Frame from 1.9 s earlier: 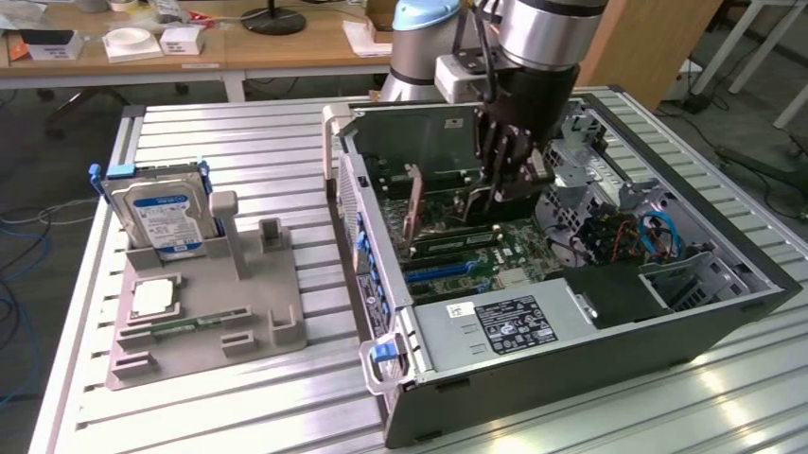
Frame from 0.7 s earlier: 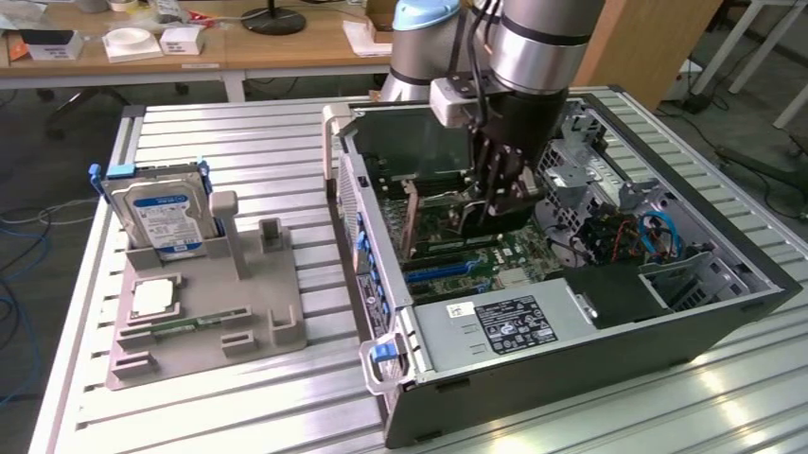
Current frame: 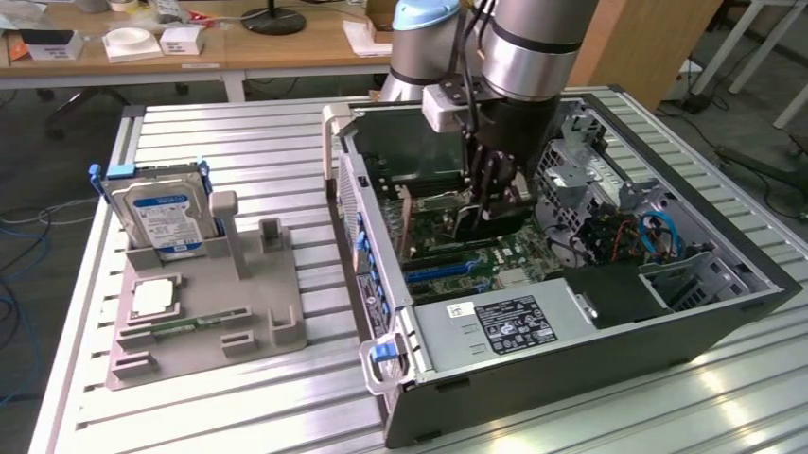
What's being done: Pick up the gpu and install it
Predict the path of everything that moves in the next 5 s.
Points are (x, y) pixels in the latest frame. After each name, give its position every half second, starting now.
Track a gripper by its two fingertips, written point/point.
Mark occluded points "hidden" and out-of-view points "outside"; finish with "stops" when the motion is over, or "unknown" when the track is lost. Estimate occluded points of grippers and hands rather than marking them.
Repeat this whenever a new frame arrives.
black graphics card with metal bracket: (470, 224) (467, 228) (465, 232) (461, 236) (458, 239) (455, 242) (452, 246) stops
gripper: (475, 220)/(481, 230) (473, 224)/(479, 234) (472, 229)/(477, 239) (469, 233)/(474, 242) (466, 237)/(470, 246) (461, 240)/(466, 250) (459, 244)/(463, 254) stops

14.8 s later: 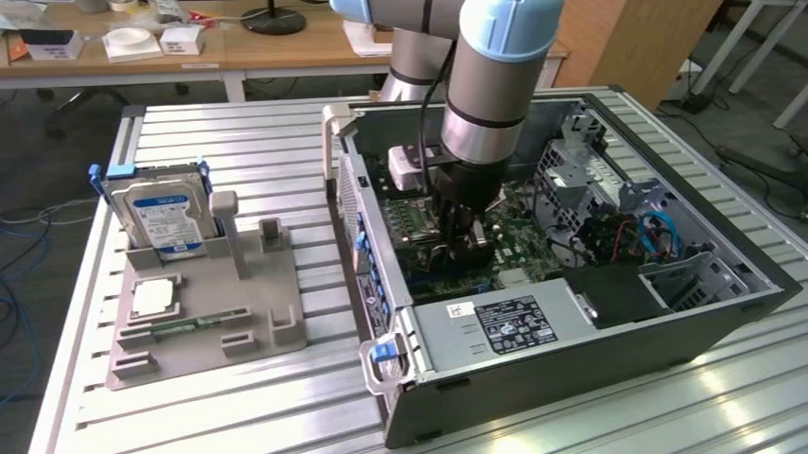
gripper: (445, 252)/(451, 266) (446, 249)/(452, 263) (448, 243)/(454, 257) (450, 236)/(456, 250) (451, 238)/(455, 247) (453, 242)/(453, 242) (453, 242)/(453, 242) (453, 242)/(453, 242) (452, 242)/(452, 242) (447, 243)/(447, 243) (440, 244)/(440, 244)

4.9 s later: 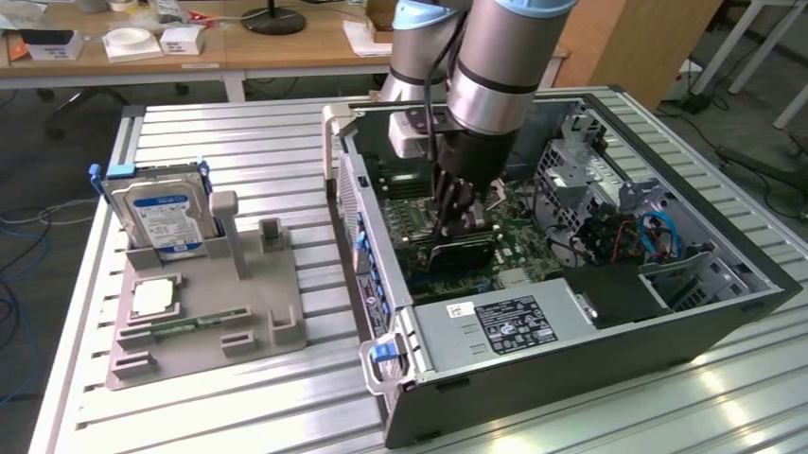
gripper: (442, 244)/(442, 244) (432, 245)/(432, 245) (422, 245)/(422, 245) (409, 241)/(409, 241) (399, 238)/(399, 238) (396, 238)/(396, 238) stops

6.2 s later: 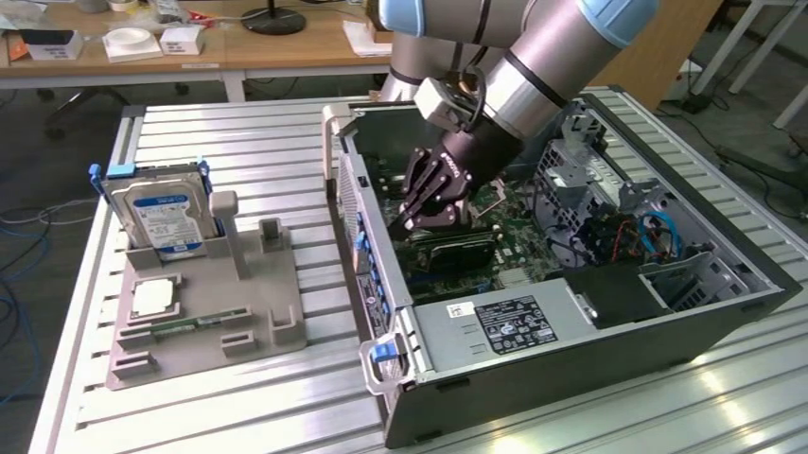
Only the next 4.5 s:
gripper: (396, 240)/(396, 240) (397, 243)/(397, 243) (398, 247)/(398, 247) (400, 251)/(400, 252) (400, 254)/(400, 254) stops

